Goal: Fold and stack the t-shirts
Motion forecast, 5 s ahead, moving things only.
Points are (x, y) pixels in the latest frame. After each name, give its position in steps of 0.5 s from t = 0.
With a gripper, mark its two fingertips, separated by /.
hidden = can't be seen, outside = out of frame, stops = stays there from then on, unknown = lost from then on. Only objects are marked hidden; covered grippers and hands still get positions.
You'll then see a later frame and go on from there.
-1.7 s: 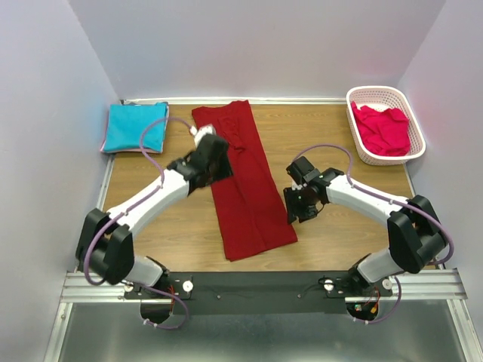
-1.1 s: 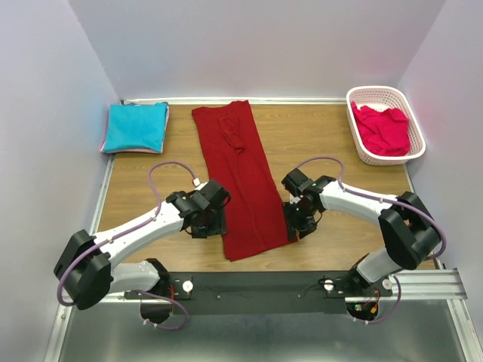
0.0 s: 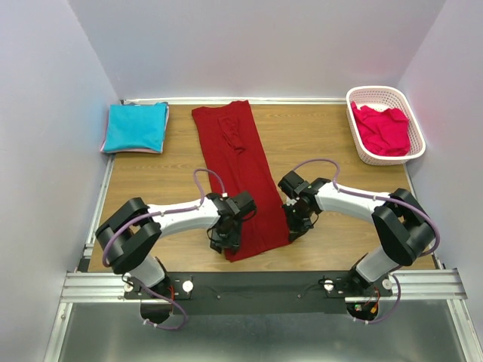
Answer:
dark red t-shirt: (243, 179) (242, 178) (238, 169) (233, 153) stops
robot's left gripper: (223, 253)/(234, 254) (235, 255)/(235, 255) (222, 216)/(222, 216) (205, 173)/(205, 173) (205, 166)/(205, 166) (203, 167)/(203, 167) (189, 165)/(202, 161) (216, 165)/(219, 164) (222, 190)/(222, 190) (221, 192)/(222, 192) (206, 176)/(214, 173)
robot's right gripper: (291, 239)/(291, 239) (290, 238)/(290, 238) (279, 199)/(279, 199) (266, 161)/(266, 161) (268, 162)/(268, 162) (265, 159)/(265, 159) (264, 157)/(269, 156) (245, 159)/(248, 158) (243, 169)/(243, 169) (239, 138)/(239, 138) (246, 157)/(248, 156)

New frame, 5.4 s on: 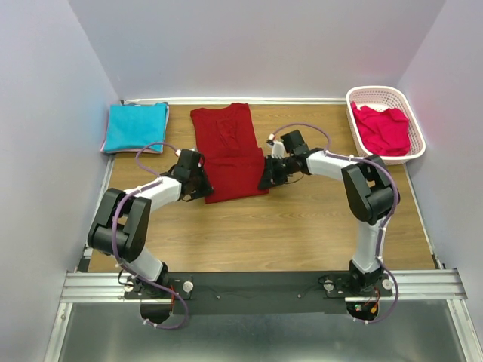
dark red t-shirt: (229, 153) (232, 156) (233, 157) (236, 159) (249, 175) (254, 181) stops
robot's left gripper: (210, 192)/(212, 191) (199, 199)/(206, 195) (197, 205)/(205, 201) (211, 202)/(212, 202) (215, 218)/(215, 218) (210, 219)/(218, 217) (214, 222)/(221, 220) (219, 223)/(219, 223) (219, 224)/(219, 224) (207, 223)/(221, 219) (211, 209)/(223, 207)
robot's right gripper: (259, 187)/(260, 187) (263, 188)/(266, 188) (221, 152)/(226, 149) (230, 172)/(235, 169) (252, 194)/(259, 192) (240, 167)/(247, 163) (228, 171)/(235, 166) (227, 174)/(228, 173) (225, 168)/(225, 168) (245, 166)/(251, 162) (281, 185)/(289, 184)

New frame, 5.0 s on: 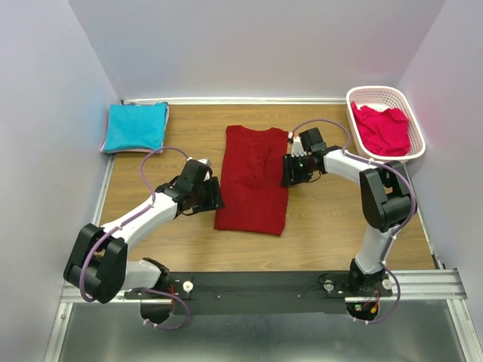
robot's left gripper: (212, 208)/(224, 206) (211, 207)/(223, 206) (211, 207)/(222, 206) (211, 206)/(220, 205) (212, 190)/(222, 189) (217, 175)/(228, 175) (218, 178)/(226, 178) (222, 178)/(222, 178) (218, 180)/(218, 180) (217, 180)/(217, 180) (212, 181)/(216, 180)
robot's right gripper: (281, 185)/(289, 184) (282, 183)/(282, 183) (279, 177)/(279, 177) (277, 175)/(277, 175) (277, 175)/(282, 174) (281, 177)/(292, 177) (282, 183)/(284, 183) (281, 178)/(281, 178) (280, 175)/(280, 175) (278, 169)/(278, 169) (271, 168)/(277, 165)

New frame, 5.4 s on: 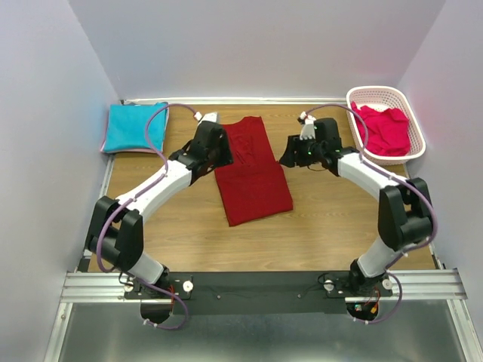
dark red t-shirt: (248, 171) (248, 171) (249, 172) (249, 172) (249, 172) (249, 172) (249, 172) (249, 172) (249, 172) (249, 173) (256, 195)
robot's left gripper: (221, 159)/(231, 157) (274, 164)/(274, 164) (274, 170)/(274, 170) (261, 159)/(270, 159) (222, 196)/(240, 194) (214, 217)/(235, 215) (215, 220)/(235, 219) (222, 221)/(237, 218) (228, 222)/(239, 221) (240, 222)/(240, 222) (241, 261)/(241, 261)
robot's right gripper: (280, 162)/(290, 160) (285, 194)/(285, 194) (292, 208)/(292, 208) (293, 204)/(295, 205) (295, 205)/(305, 207) (284, 205)/(296, 205) (288, 206)/(288, 206) (286, 207)/(286, 207) (285, 208)/(285, 208) (286, 209)/(286, 209) (304, 238)/(304, 238)

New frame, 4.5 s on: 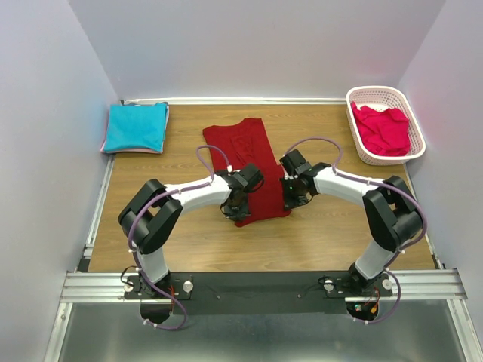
dark red t-shirt: (249, 173) (256, 195) (256, 190) (249, 182) (248, 180) (247, 179) (247, 179) (247, 179) (247, 179) (247, 179) (244, 174)
robot's left gripper: (239, 222)/(239, 222) (241, 260)/(241, 260) (231, 219)/(231, 219) (217, 179)/(217, 179) (216, 178)/(216, 178) (211, 176)/(216, 175) (203, 165)/(218, 163) (196, 177)/(210, 175) (204, 173)/(216, 171) (221, 164)/(222, 163) (219, 158)/(223, 156)
robot's right gripper: (285, 209)/(285, 209) (303, 237)/(303, 237) (298, 199)/(298, 199) (277, 156)/(277, 156) (273, 161)/(273, 161) (274, 162)/(281, 160) (254, 164)/(258, 163) (244, 175)/(246, 174) (260, 138)/(264, 137) (249, 147)/(252, 148) (265, 148)/(268, 150)

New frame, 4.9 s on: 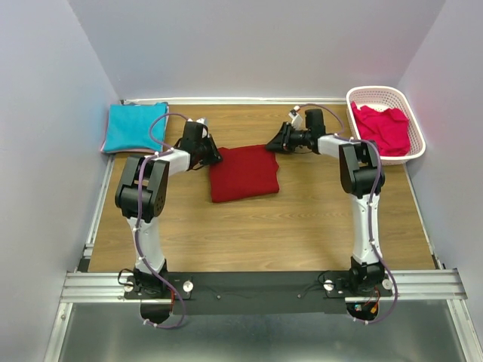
robot's left gripper: (220, 158)/(221, 158) (222, 148)/(231, 147) (225, 193)/(229, 192) (214, 179)/(225, 177) (193, 173)/(209, 170) (212, 157)/(219, 155) (215, 156)/(217, 155) (193, 146)/(209, 139) (160, 177)/(179, 167) (157, 179)/(176, 169) (148, 180)/(166, 168)
robot's right gripper: (265, 148)/(267, 150) (257, 147)/(260, 148) (272, 196)/(273, 198) (255, 179)/(256, 181) (233, 194)/(235, 195) (256, 140)/(258, 141) (265, 148)/(266, 150) (251, 145)/(262, 144) (225, 214)/(236, 201) (220, 214)/(230, 200) (215, 211)/(225, 197)

